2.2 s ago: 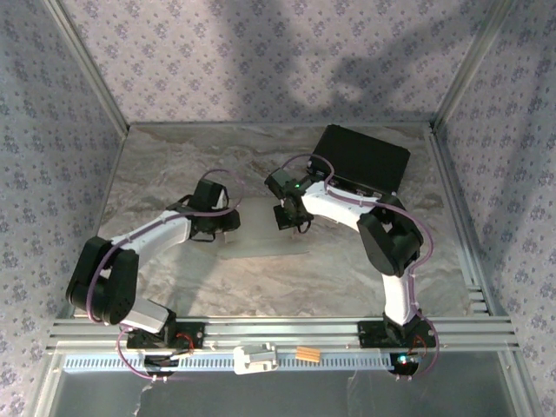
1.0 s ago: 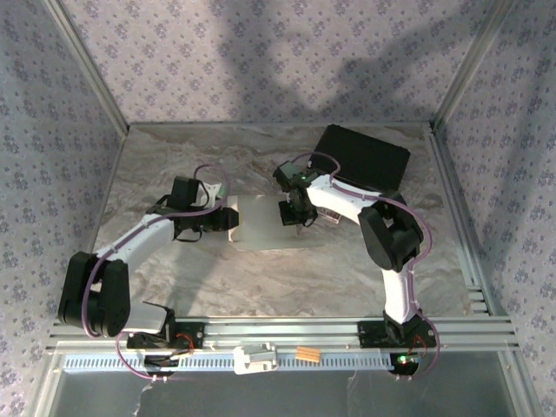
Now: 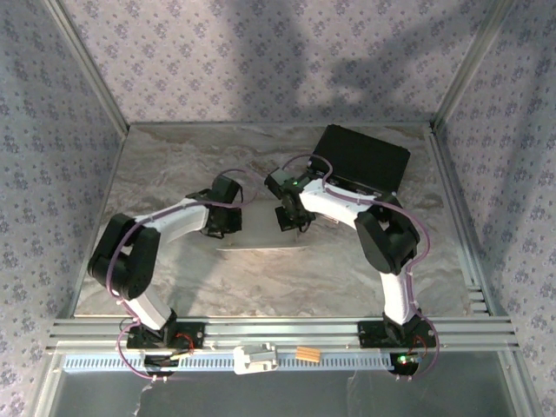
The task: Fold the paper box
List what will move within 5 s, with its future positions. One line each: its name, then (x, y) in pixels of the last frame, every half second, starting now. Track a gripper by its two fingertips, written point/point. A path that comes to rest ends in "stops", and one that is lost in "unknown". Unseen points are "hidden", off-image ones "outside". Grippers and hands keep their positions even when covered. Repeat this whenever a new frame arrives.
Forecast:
cardboard paper box: (261, 226) (261, 235) (259, 239) (255, 243) (255, 242) (255, 240) (255, 238) (255, 241) (256, 239) stops
robot's left gripper: (232, 227)/(232, 227) (224, 239)/(225, 239) (220, 238)/(229, 236) (218, 231)/(229, 229) (220, 230)/(223, 230) (220, 228)/(222, 228) (219, 232)/(220, 232) (215, 233)/(224, 232) (215, 233)/(224, 232) (218, 231)/(238, 227) (206, 228)/(215, 224)
robot's right gripper: (293, 225)/(293, 225) (288, 227)/(288, 227) (286, 231)/(286, 231) (284, 232)/(285, 232) (284, 233)/(285, 233) (285, 233)/(285, 233) (284, 232)/(284, 232) (283, 232)/(284, 232) (284, 232)/(284, 232) (286, 232)/(287, 231) (288, 230)/(288, 230)

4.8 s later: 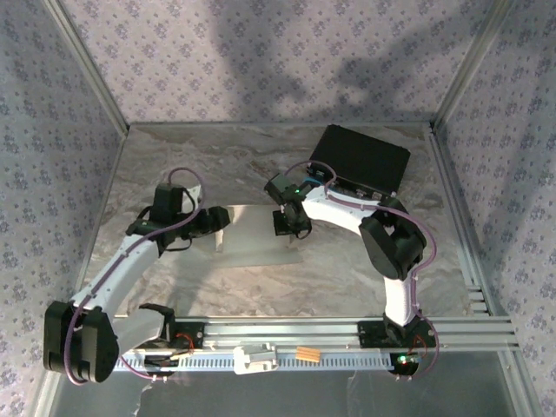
robot's left gripper: (216, 224)/(229, 218) (203, 236)/(211, 230) (212, 229)/(219, 224) (216, 230)/(224, 224) (217, 231)/(222, 228) (211, 235)/(218, 230) (213, 235)/(221, 229) (212, 233)/(219, 227) (217, 236)/(225, 231) (222, 231)/(228, 228) (225, 229)/(227, 229)

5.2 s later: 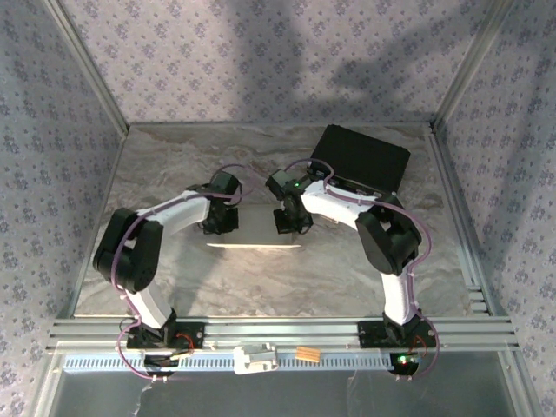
cardboard paper box: (255, 227) (259, 230) (259, 236) (259, 237) (258, 235) (257, 228) (260, 225) (262, 222) (262, 217) stops
robot's left gripper: (226, 229)/(227, 229) (224, 236)/(224, 236) (220, 236)/(230, 235) (219, 233)/(227, 232) (223, 232)/(223, 232) (220, 232)/(226, 232) (217, 204)/(233, 199) (175, 193)/(190, 183) (184, 226)/(198, 218) (187, 223)/(199, 215) (175, 232)/(186, 224)
robot's right gripper: (288, 230)/(289, 230) (288, 231)/(288, 231) (288, 232)/(288, 232) (288, 232)/(288, 232) (287, 231)/(288, 231) (288, 232)/(289, 232) (294, 236)/(294, 236) (289, 245)/(289, 245) (269, 237)/(275, 252) (254, 171)/(276, 187) (224, 209)/(244, 208)

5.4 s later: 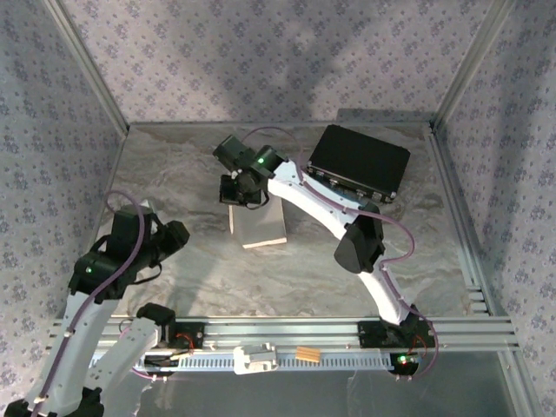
cardboard paper box: (258, 217) (267, 216) (274, 215) (275, 210) (275, 209) (275, 209) (273, 208) (265, 202) (257, 186) (249, 173) (249, 178)
robot's left gripper: (174, 238)/(185, 231) (179, 244)/(189, 237) (188, 247)/(199, 241) (208, 227)/(221, 224) (223, 210)/(235, 210) (231, 207)/(238, 208) (232, 207)/(233, 207) (226, 198)/(227, 198) (220, 179)/(221, 179) (219, 167)/(219, 166) (218, 169)/(219, 169)
robot's right gripper: (231, 201)/(232, 201) (257, 180)/(257, 181) (255, 171)/(260, 184) (310, 168)/(326, 164) (315, 176)/(324, 167) (300, 176)/(305, 168) (295, 174)/(297, 172) (289, 172)/(289, 172) (279, 156)/(280, 156) (275, 154)/(275, 154) (273, 154)/(273, 154)

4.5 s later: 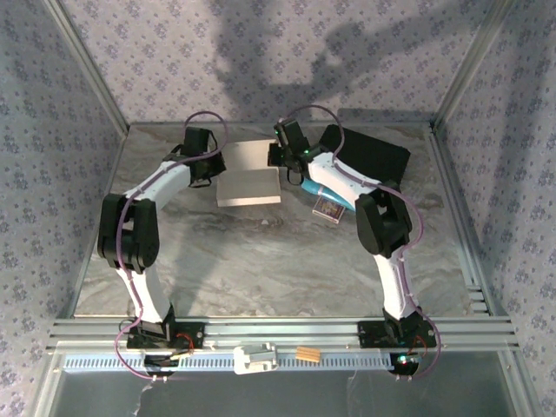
cardboard paper box: (249, 173) (249, 178) (247, 176) (247, 177) (253, 188) (260, 196) (267, 188) (271, 182) (272, 183) (274, 189) (275, 202)
robot's left gripper: (219, 167)/(219, 166) (218, 169)/(219, 169) (220, 166)/(221, 166) (222, 177)/(222, 177) (227, 182)/(227, 182) (234, 184)/(235, 184) (238, 186)/(238, 185) (238, 186)/(239, 186) (238, 186)/(238, 186) (239, 187)/(239, 187) (229, 201)/(241, 198)
robot's right gripper: (275, 154)/(275, 154) (273, 154)/(273, 154) (274, 157)/(275, 157) (276, 166)/(276, 167) (268, 175)/(283, 182) (269, 185)/(284, 198) (270, 166)/(278, 185) (263, 143)/(268, 160) (268, 153)/(272, 167) (270, 161)/(272, 166) (274, 181)/(274, 181)

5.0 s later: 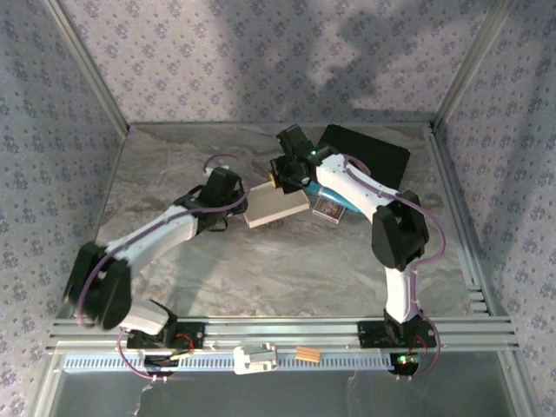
cardboard paper box: (275, 202) (272, 207) (270, 209) (270, 209) (264, 216) (259, 218) (257, 218) stops
robot's left gripper: (228, 202)/(241, 199) (215, 227)/(228, 215) (240, 224)/(248, 213) (247, 227)/(251, 222) (240, 235)/(243, 232) (231, 235)/(235, 232) (226, 233)/(231, 230) (225, 231)/(230, 228) (215, 231)/(226, 223) (220, 230)/(228, 224) (222, 229)/(228, 225)
robot's right gripper: (274, 181)/(274, 182) (283, 214)/(283, 215) (282, 215)/(282, 216) (282, 216)/(282, 216) (276, 226)/(276, 226) (290, 213)/(306, 225) (282, 199)/(296, 200) (279, 213)/(287, 213) (282, 217)/(286, 217) (281, 218)/(286, 217) (286, 203)/(299, 205)

